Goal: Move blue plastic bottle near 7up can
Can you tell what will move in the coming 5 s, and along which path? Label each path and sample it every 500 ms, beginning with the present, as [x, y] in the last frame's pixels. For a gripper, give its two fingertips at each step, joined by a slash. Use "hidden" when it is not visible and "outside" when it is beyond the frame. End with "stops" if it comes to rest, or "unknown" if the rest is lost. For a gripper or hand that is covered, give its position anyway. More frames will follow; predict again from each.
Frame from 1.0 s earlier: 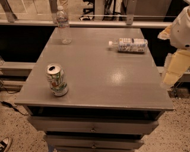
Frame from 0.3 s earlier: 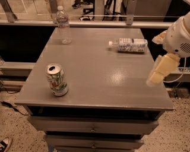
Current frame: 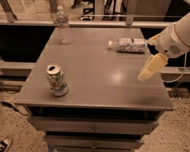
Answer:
blue-labeled plastic bottle: [129, 45] [129, 45] [129, 45] [129, 45] [129, 45] [127, 45] [124, 44] [122, 40] [120, 39] [112, 44] [101, 49]
robot gripper: [140, 79]/[148, 42] [134, 66]/[143, 33] [131, 55]/[142, 26] [128, 54]/[139, 28] [125, 56]/[135, 33] [124, 53]/[129, 38] [123, 49]/[126, 39] [122, 46]/[124, 34] [122, 45]/[123, 31] [113, 50]/[114, 36] [102, 54]/[104, 40]

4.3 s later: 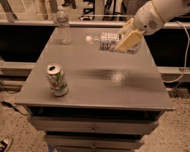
blue-labeled plastic bottle: [115, 43] [105, 47] [94, 51] [85, 57] [80, 63] [77, 68] [76, 72] [77, 80] [81, 96] stops
7up can: [57, 80] [57, 80] [57, 80] [57, 80] [57, 80] [55, 81] [53, 83] [51, 84] [50, 85] stops
robot gripper: [117, 49]/[118, 34] [105, 53]/[107, 39] [94, 56]/[97, 43] [84, 61]/[88, 49] [78, 68]/[83, 56] [75, 73]/[80, 60] [73, 77]/[78, 64] [72, 82]/[80, 65] [69, 89]/[87, 60] [72, 89]/[90, 60] [80, 88]/[97, 61]

